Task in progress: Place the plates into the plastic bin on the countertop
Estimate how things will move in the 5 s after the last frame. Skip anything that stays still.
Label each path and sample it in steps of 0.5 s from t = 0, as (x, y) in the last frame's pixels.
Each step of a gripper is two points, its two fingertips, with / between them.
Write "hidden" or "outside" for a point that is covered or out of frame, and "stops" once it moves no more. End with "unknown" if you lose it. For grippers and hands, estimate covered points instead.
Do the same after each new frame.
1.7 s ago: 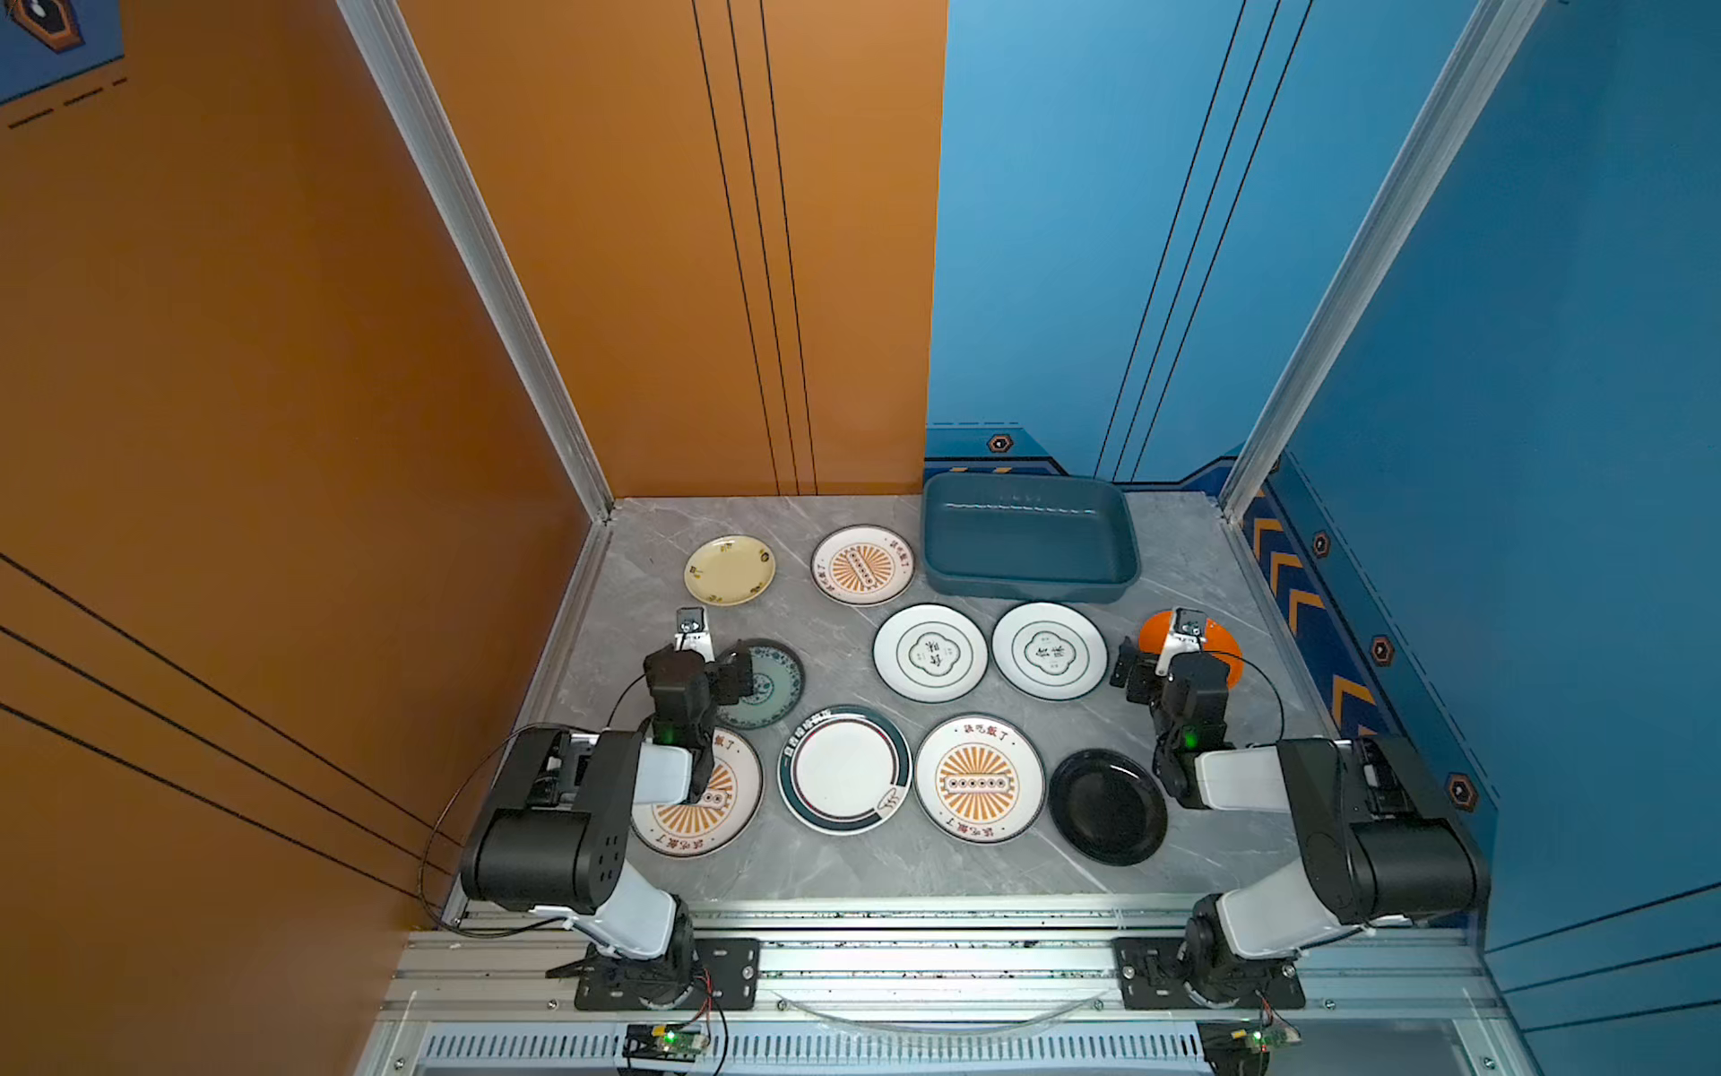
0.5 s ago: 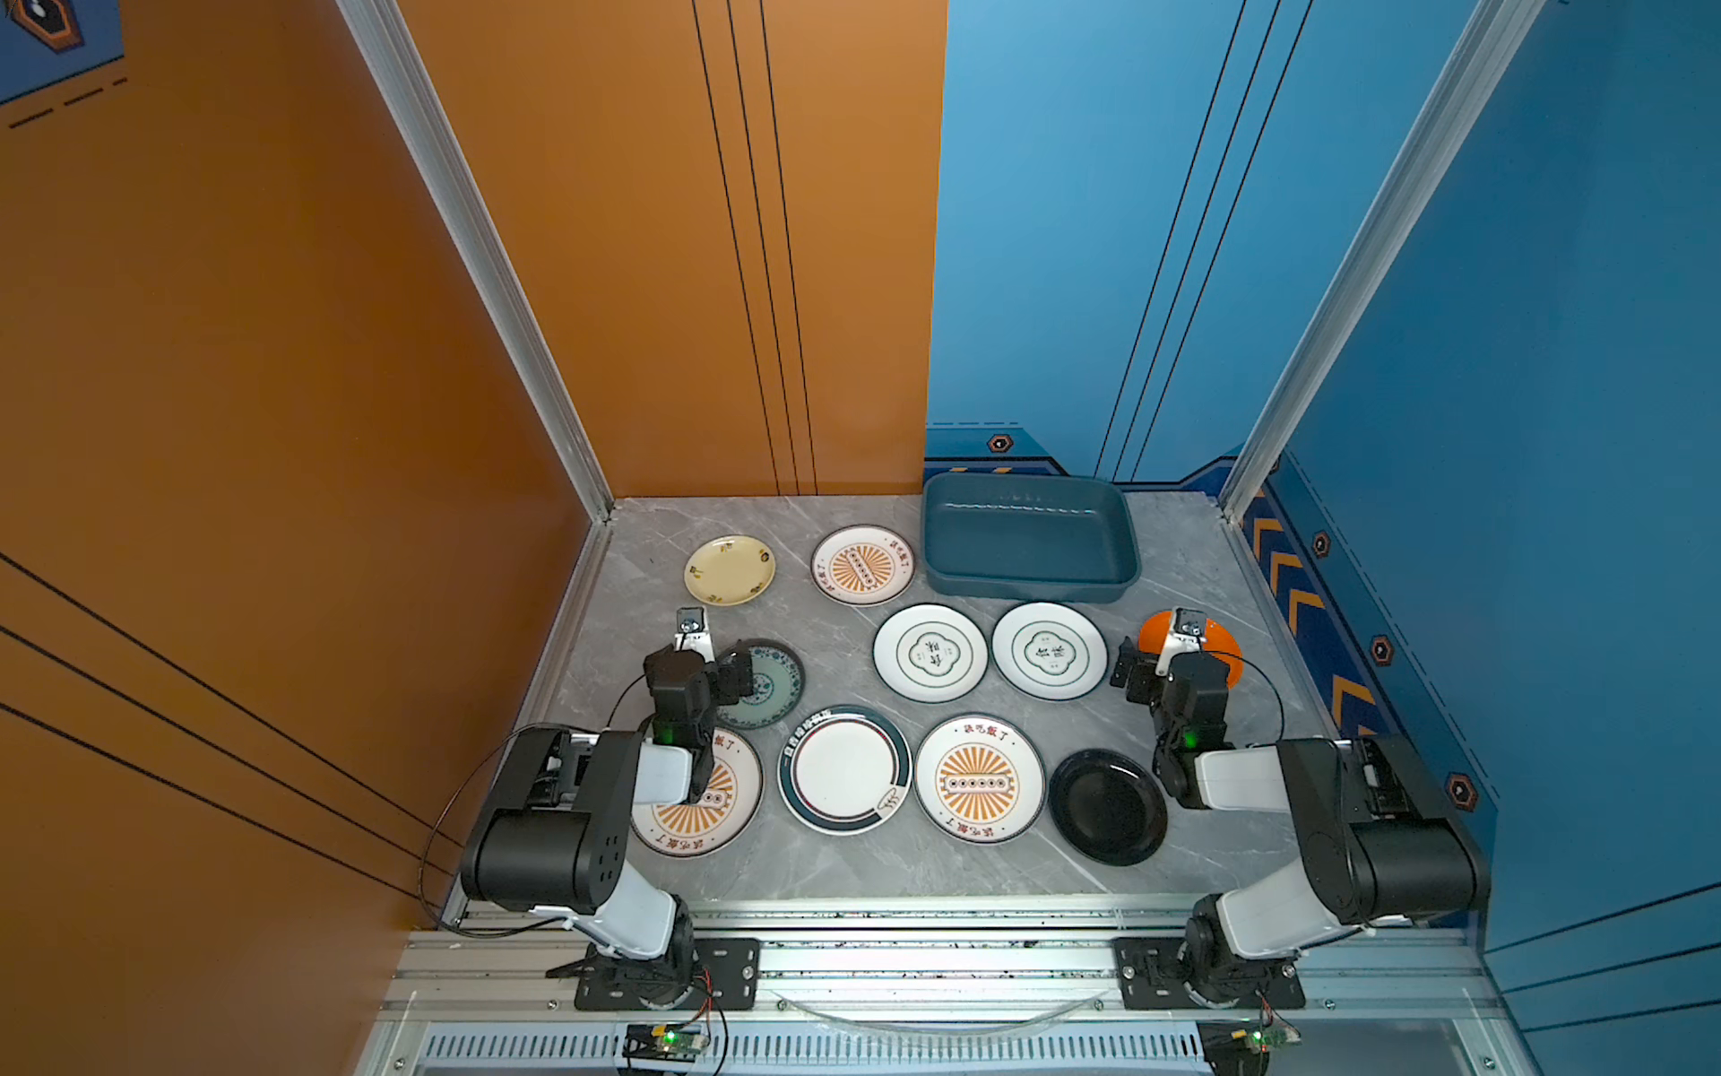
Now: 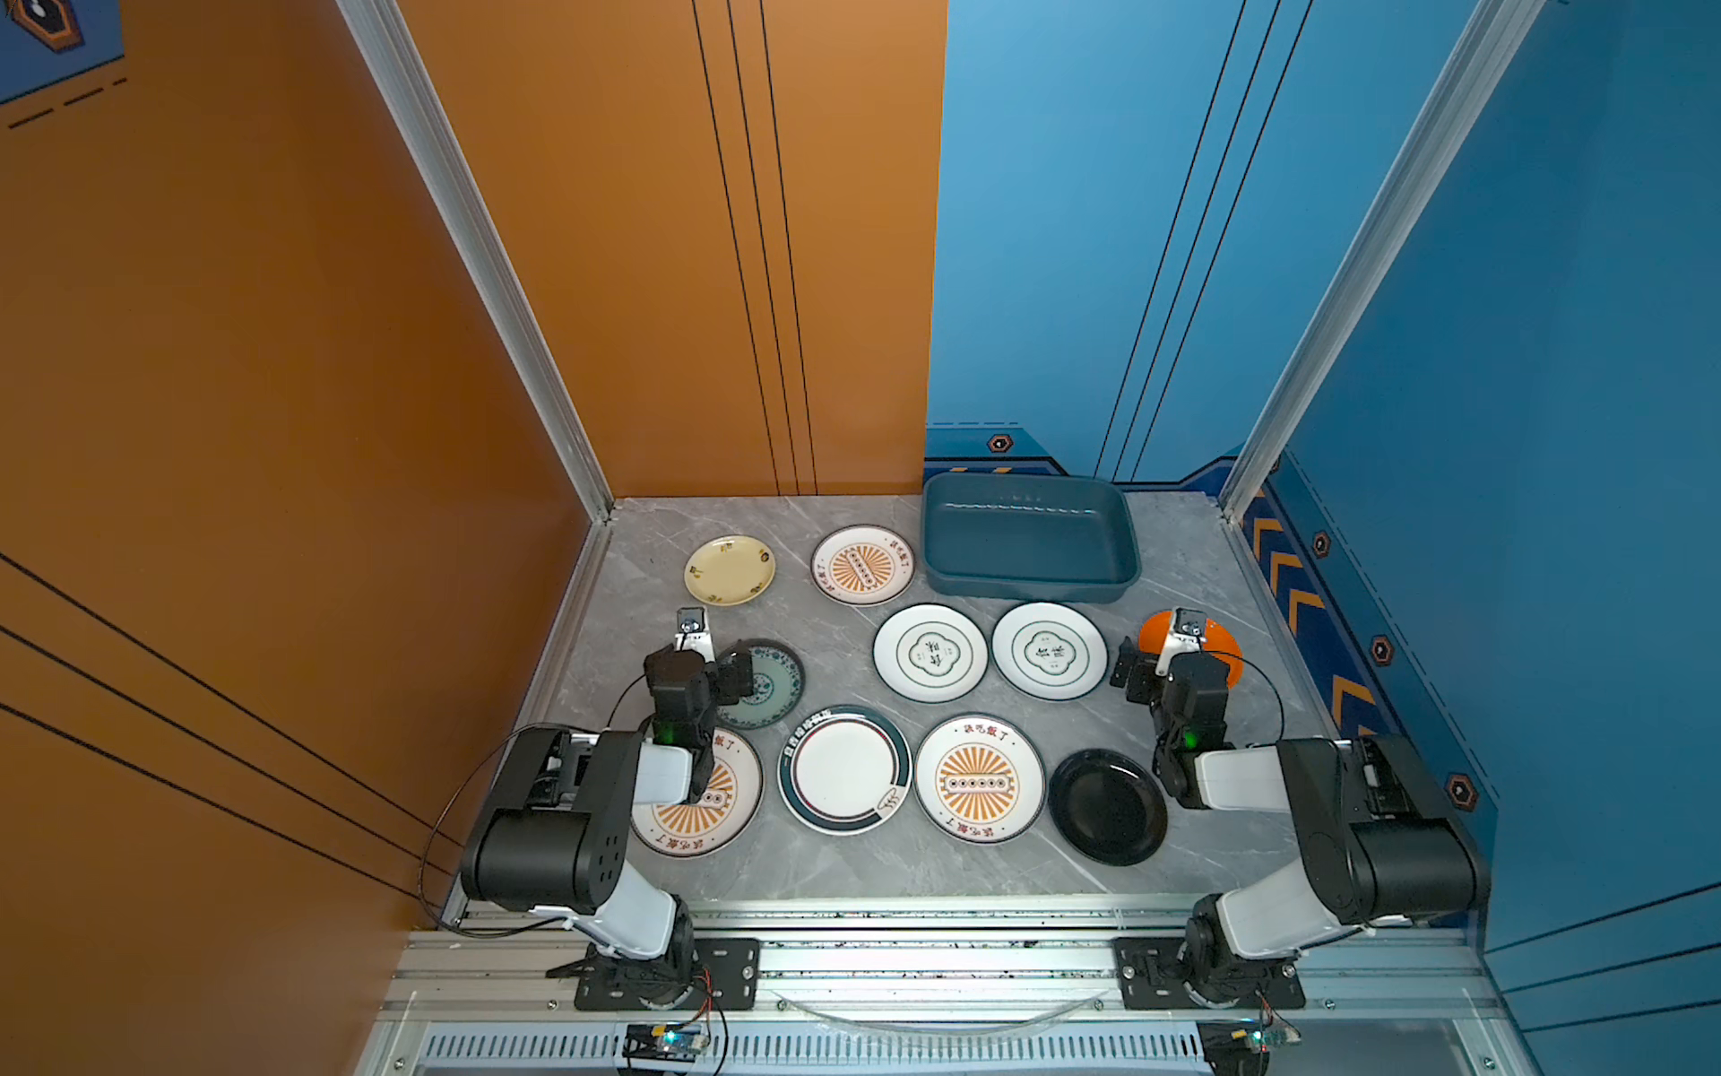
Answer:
robot's left gripper: (675, 647)/(739, 644) (640, 632)/(708, 617) (661, 637)/(722, 611) (762, 617)/(815, 588) (813, 634)/(846, 603) (823, 625)/(847, 600) (823, 606)/(841, 588) (826, 592)/(835, 582) (830, 579)/(832, 577) (821, 587)/(823, 585) (825, 593)/(827, 591)
robot's right gripper: (1128, 642)/(1195, 652) (1128, 642)/(1195, 652) (1146, 601)/(1216, 618) (1149, 615)/(1210, 639) (1162, 615)/(1222, 644) (1161, 615)/(1220, 646) (1164, 616)/(1222, 649) (1168, 617)/(1225, 651) (1169, 618)/(1226, 653) (1141, 616)/(1199, 645) (1089, 615)/(1147, 631)

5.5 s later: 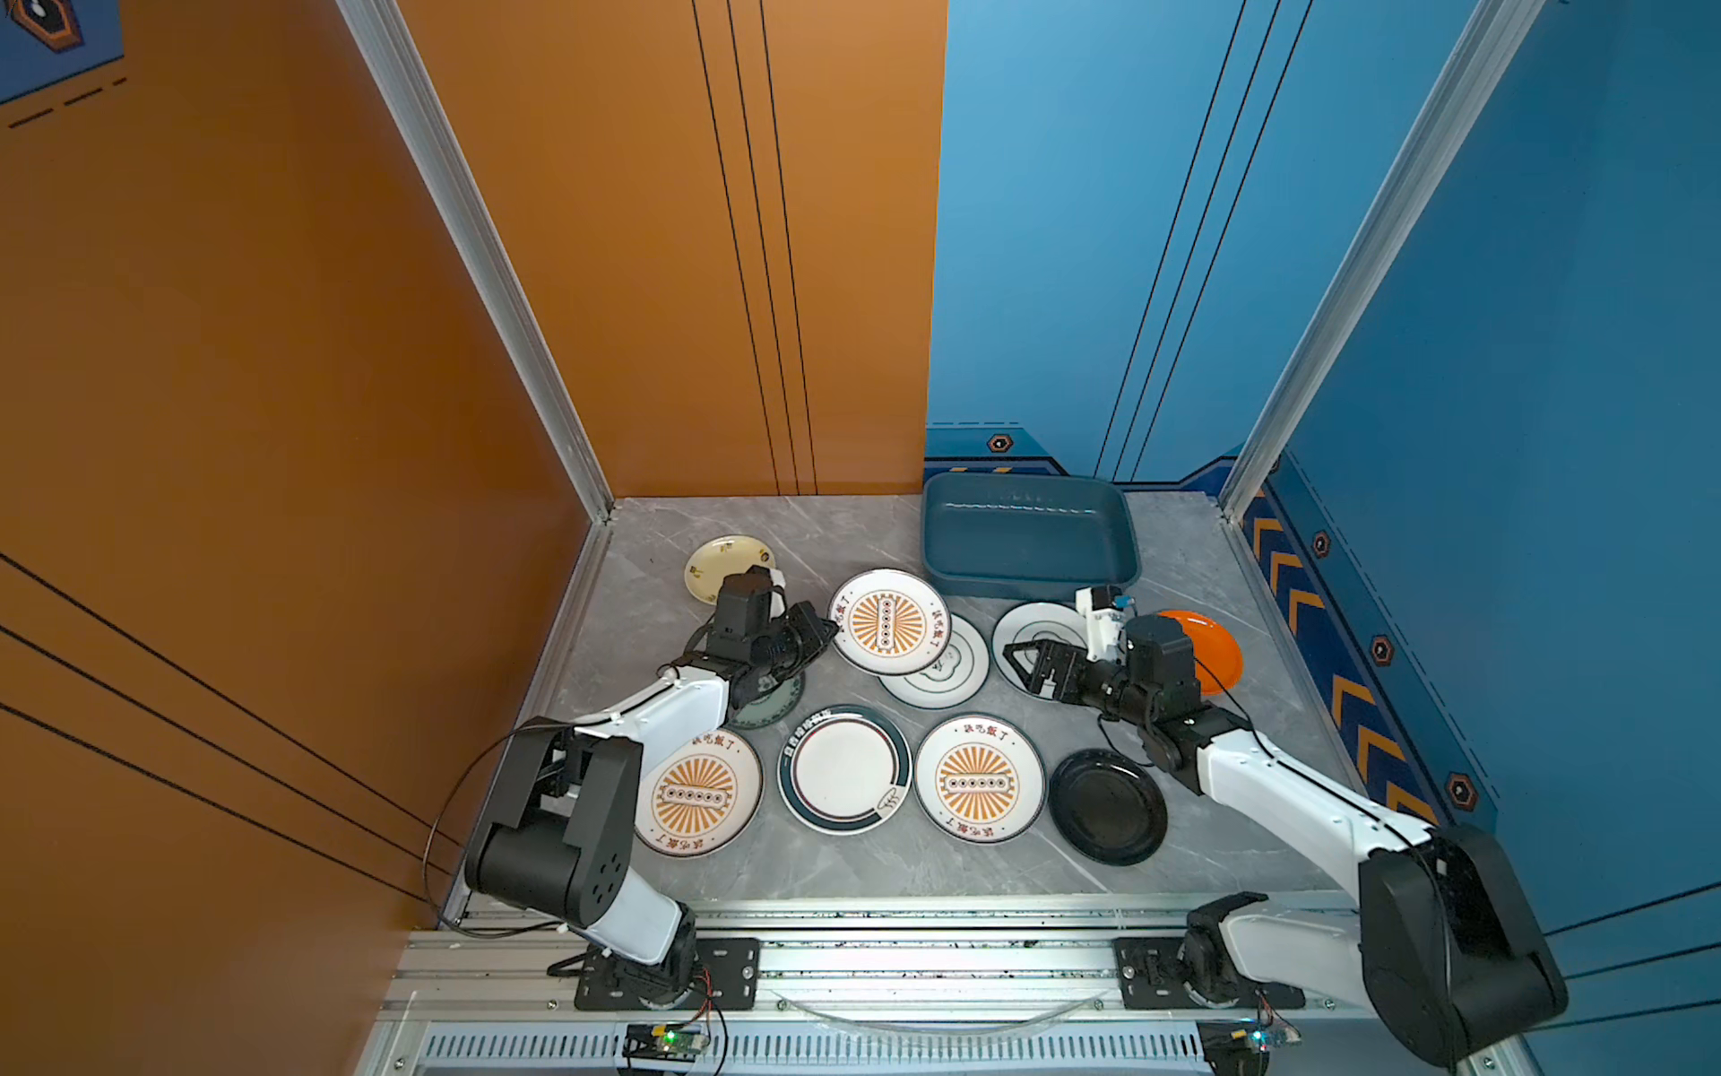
small orange sunburst plate: (887, 621) (912, 647) (920, 647) (935, 622) (974, 553) (991, 518) (987, 527) (984, 535) stops
robot's left gripper: (835, 628)/(837, 627) (855, 650)/(856, 649) (867, 654)/(869, 653) (863, 657)/(886, 644) (832, 652)/(872, 632) (808, 656)/(851, 637) (808, 664)/(851, 644) (809, 667)/(853, 647) (813, 670)/(855, 649) (819, 673)/(862, 653) (834, 683)/(879, 665)
robot's right gripper: (1006, 651)/(1049, 659) (944, 644)/(968, 651) (945, 631)/(946, 632) (951, 618)/(953, 619) (1029, 496)/(1031, 498) (1015, 514)/(1017, 516) (1012, 521)/(1014, 524) (1007, 529)/(1009, 532) (999, 520)/(1010, 537) (995, 525)/(1016, 540) (1002, 537)/(1032, 539)

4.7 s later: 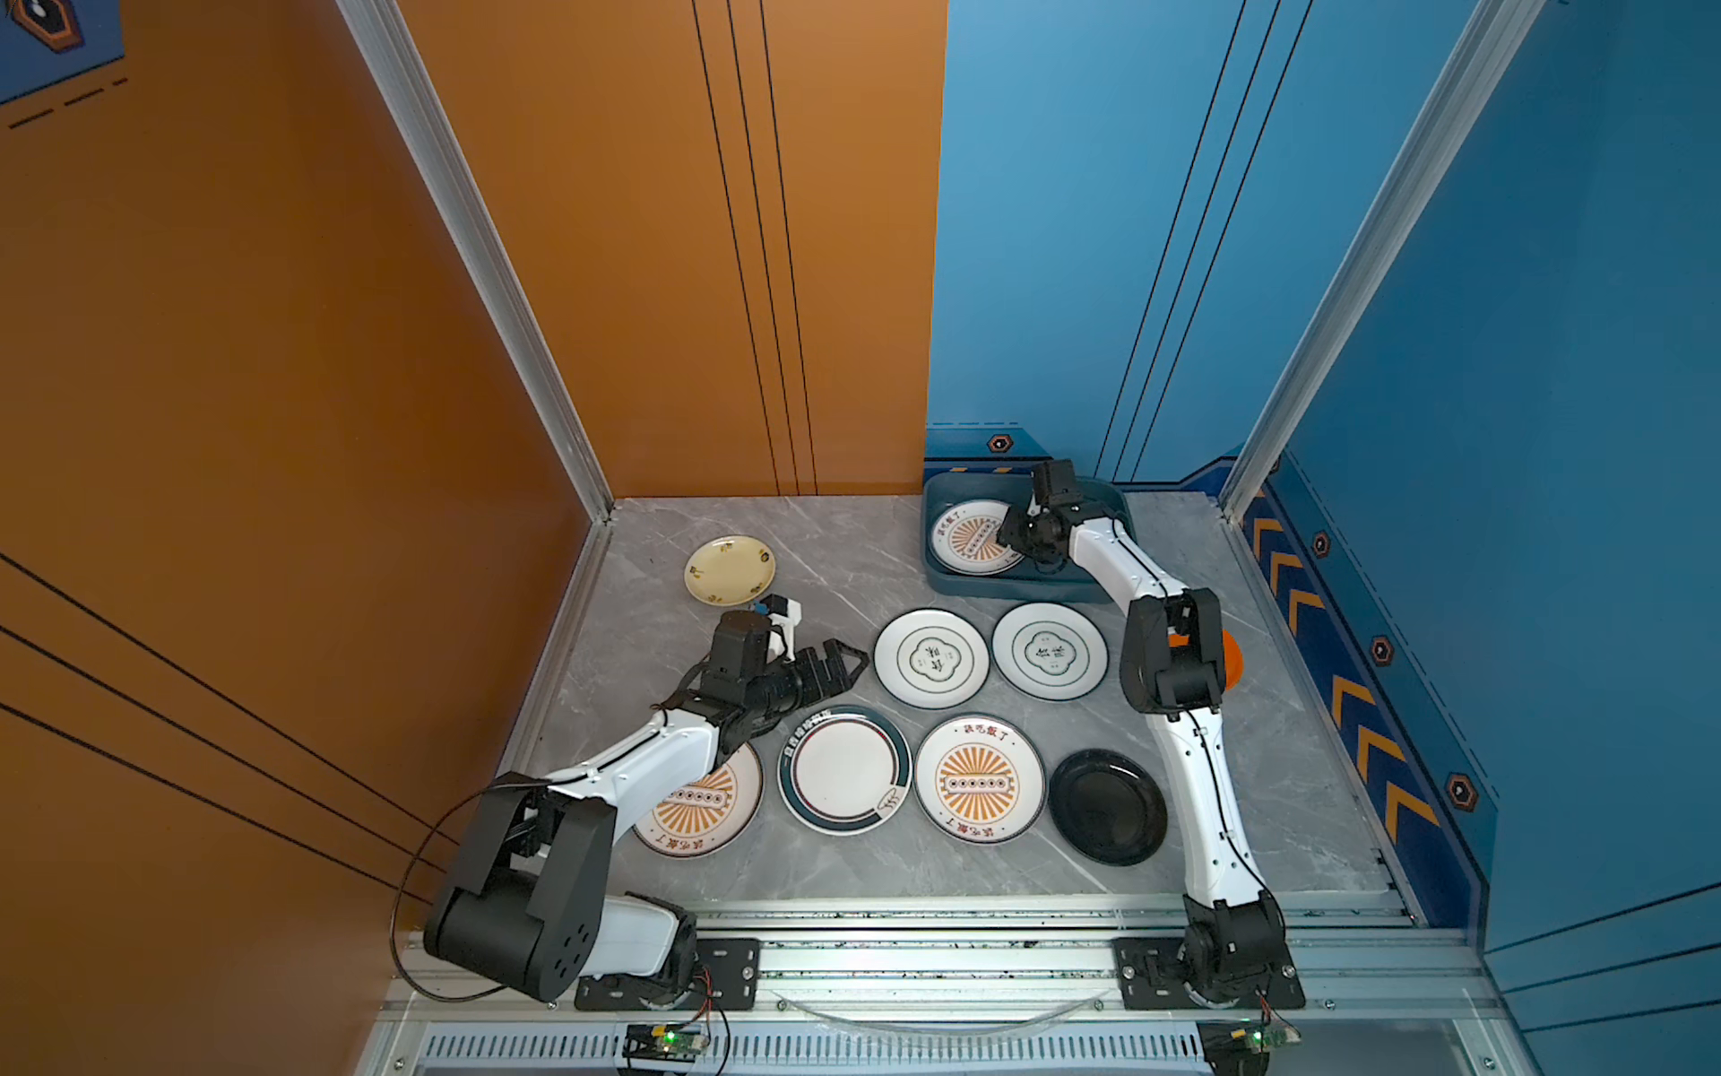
robot's left gripper: (824, 679)/(868, 660) (839, 680)/(885, 662) (849, 677)/(896, 664) (862, 679)/(897, 670) (877, 662)/(894, 656) (884, 655)/(886, 654) (874, 650)/(875, 649) (856, 647)/(858, 646) (857, 633)/(859, 632) stops
robot's right gripper: (999, 532)/(1024, 543) (1003, 525)/(1035, 525) (1048, 493)/(1085, 497) (1113, 587)/(1152, 597) (1133, 640)/(1171, 655) (1131, 663)/(1168, 679) (1113, 662)/(1148, 678) (1035, 661)/(1060, 675) (988, 650)/(1010, 662) (956, 641)/(967, 649) (946, 636)/(947, 638)

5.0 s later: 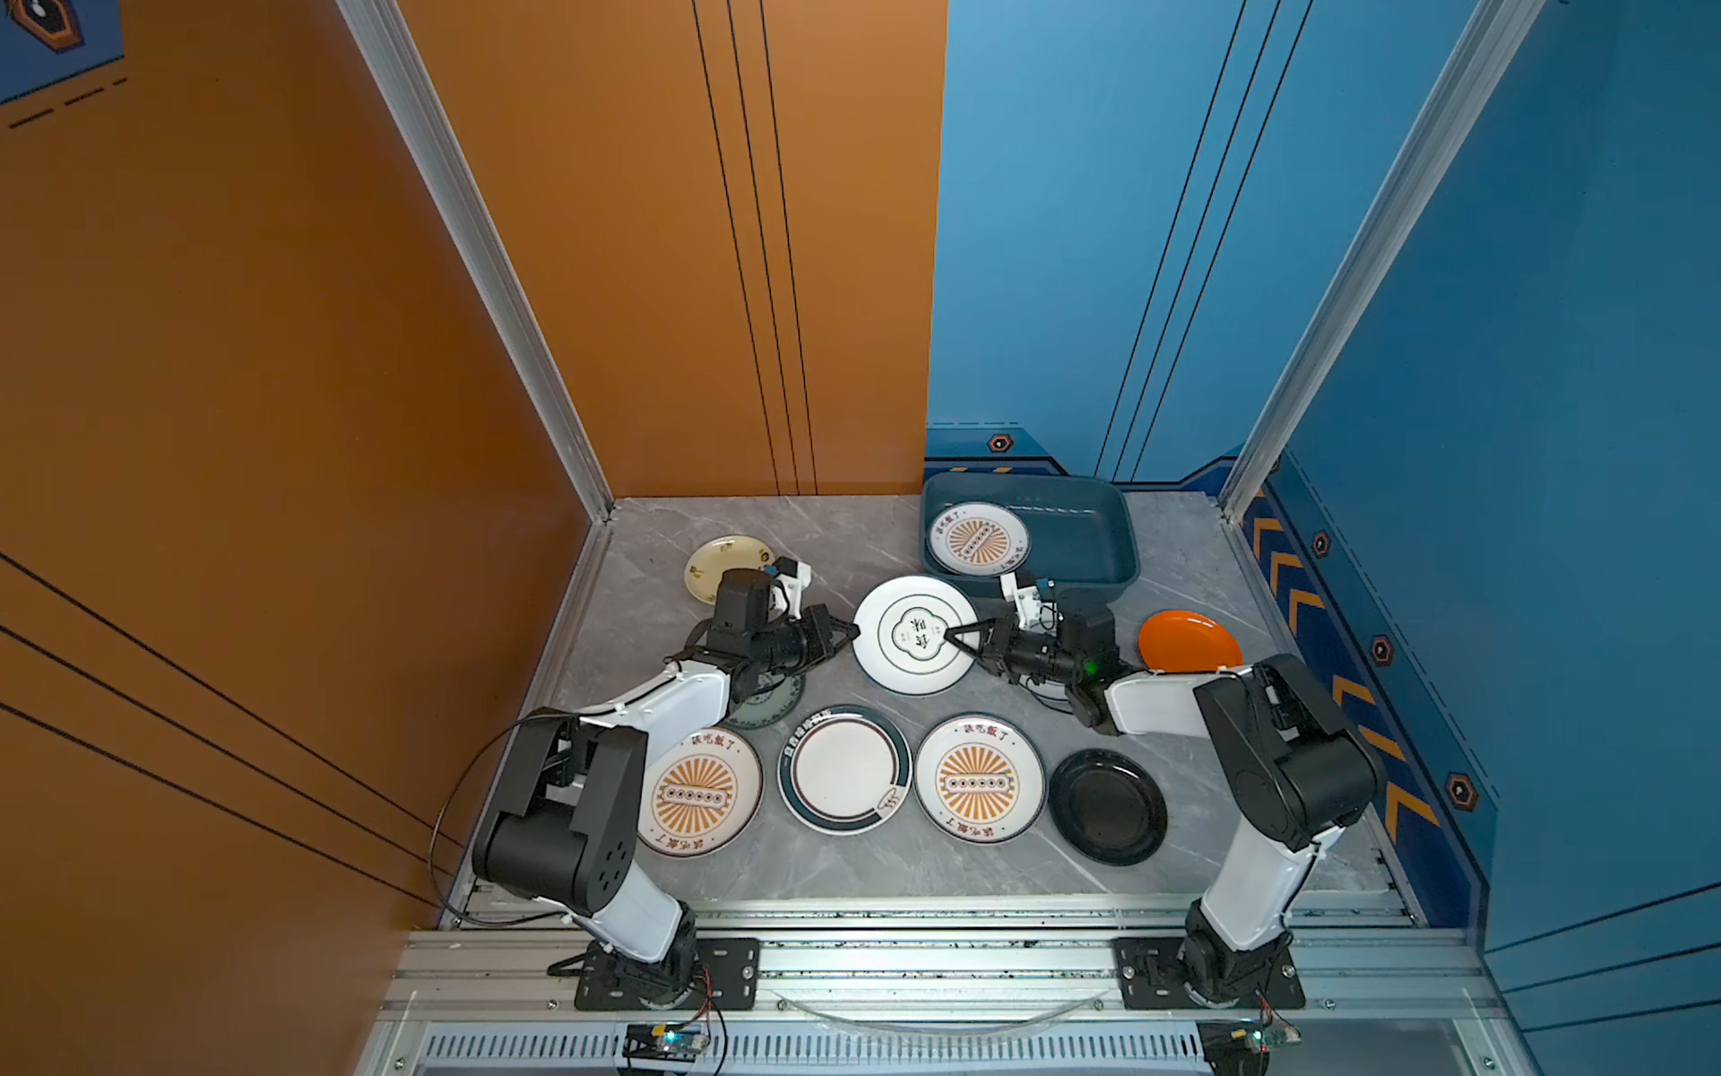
white plate with black characters: (914, 635) (955, 573) (995, 511) (993, 527) (990, 534) stops
robot's left gripper: (858, 632)/(860, 632) (846, 637)/(874, 622) (841, 654)/(881, 636) (835, 655)/(878, 638) (835, 654)/(877, 637) (835, 655)/(877, 639) (836, 658)/(878, 641) (847, 663)/(890, 648) (941, 668)/(987, 669) (978, 697)/(1020, 699) (982, 676)/(1021, 675)
robot's right gripper: (946, 636)/(947, 638) (989, 569)/(991, 570) (1026, 514)/(1027, 515) (1019, 530)/(1021, 532) (1015, 533)/(1016, 534) (1013, 531)/(1017, 536) (1016, 524)/(1029, 539) (1024, 534)/(1041, 549) (1026, 509)/(1044, 523) (1095, 515)/(1117, 530) (1109, 603)/(1132, 618)

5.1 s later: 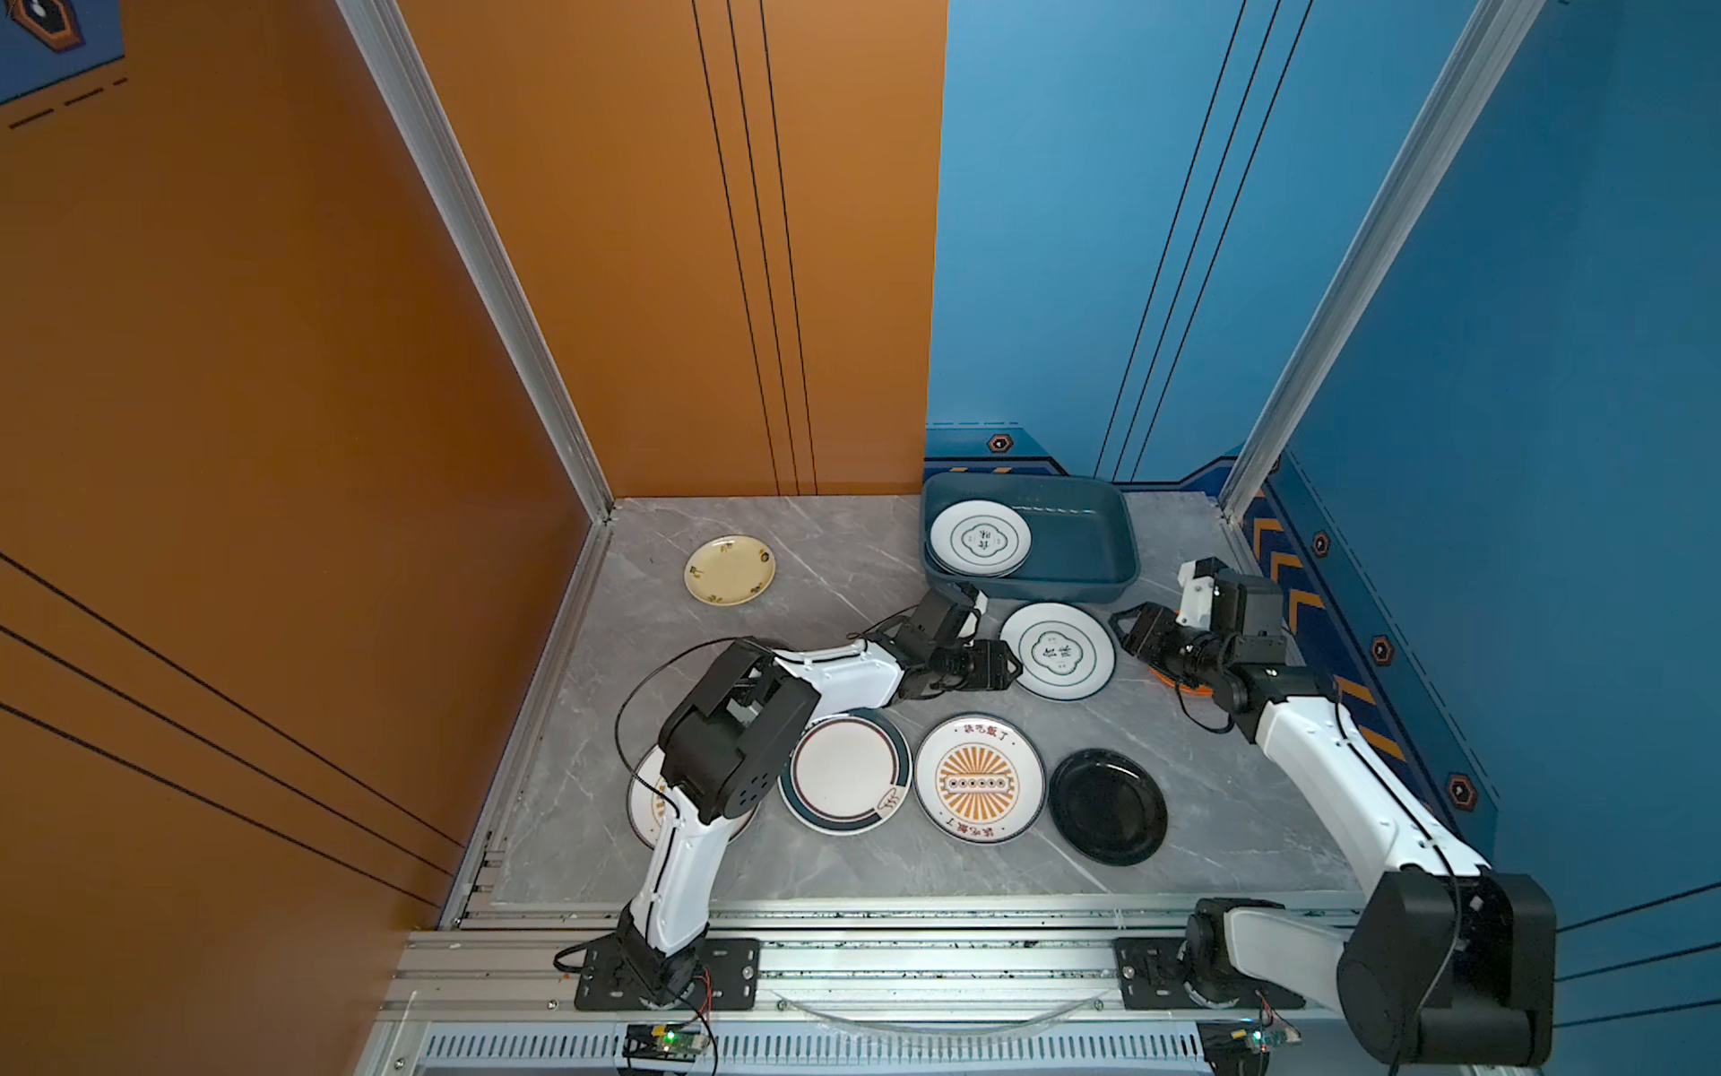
white plate with black characters: (1057, 651) (1057, 651) (1070, 659) (1058, 662) (1024, 671) (1017, 647) (1021, 635) (999, 627) (978, 551) (975, 514) (1000, 522)
robot's left gripper: (983, 670)/(1021, 668) (1000, 660)/(1021, 657) (1013, 648)/(1014, 647) (1008, 650)/(1010, 650) (966, 658)/(967, 658) (959, 639)/(961, 638) (959, 626)/(960, 625) (935, 630)/(938, 629) (876, 598)/(903, 585) (811, 615)/(847, 596) (792, 620)/(827, 599)
robot's right gripper: (1112, 619)/(1135, 634) (1131, 633)/(1156, 649) (1131, 650)/(1155, 667) (1124, 680)/(1149, 698) (1099, 672)/(1127, 693) (1065, 668)/(1091, 684) (1047, 652)/(1067, 667) (1028, 632)/(1030, 635) (1008, 550)/(1010, 552) (1005, 517)/(1007, 519) (1028, 524)/(1030, 526)

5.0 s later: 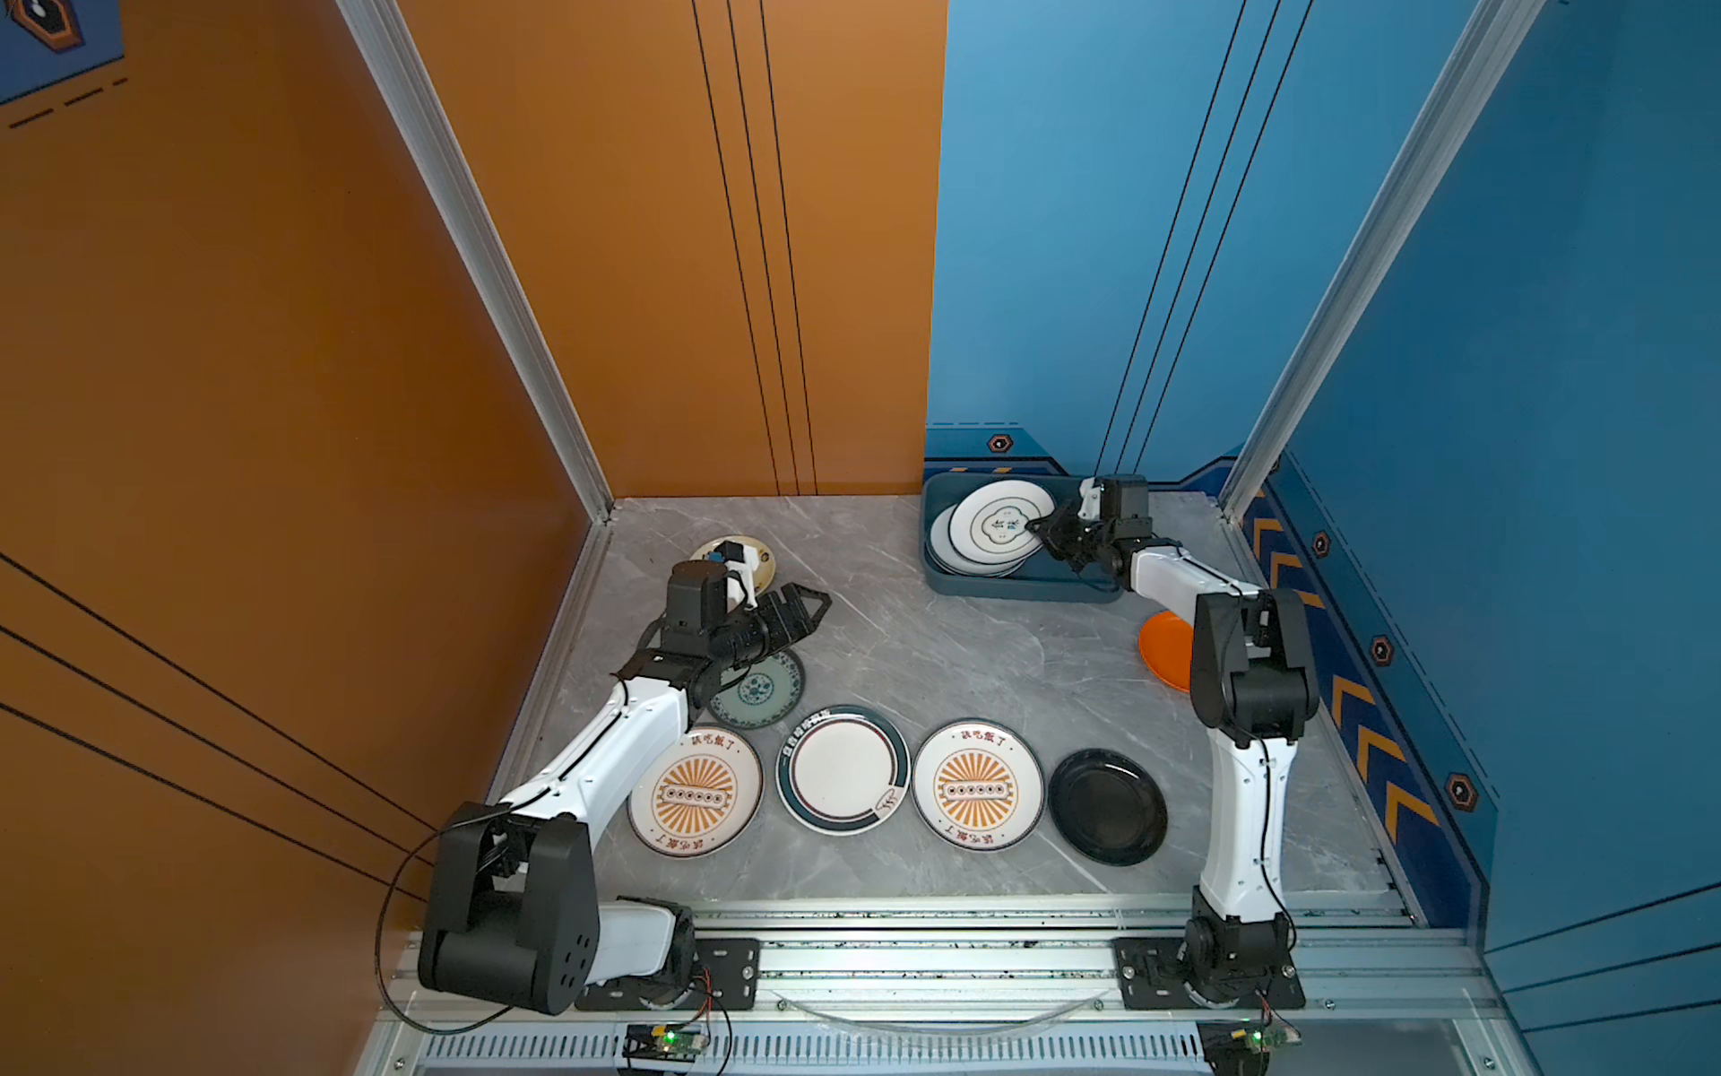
robot's left gripper: (792, 621)/(828, 600) (791, 620)/(826, 598) (793, 622)/(827, 600) (793, 623)/(827, 600) (793, 623)/(828, 601) (776, 629)/(810, 604) (708, 636)/(742, 603) (690, 653)/(717, 616) (691, 626)/(714, 593) (698, 603)/(706, 591) (705, 594)/(706, 593)
robot's right gripper: (1028, 525)/(1030, 527) (1024, 527)/(1026, 530) (1016, 532)/(1018, 534) (1014, 521)/(1027, 536) (1015, 524)/(1034, 538) (1014, 541)/(1035, 554) (1028, 539)/(1050, 552) (1071, 560)/(1094, 575) (1095, 584)/(1117, 600) (1102, 593)/(1123, 611) (1099, 600)/(1120, 617)

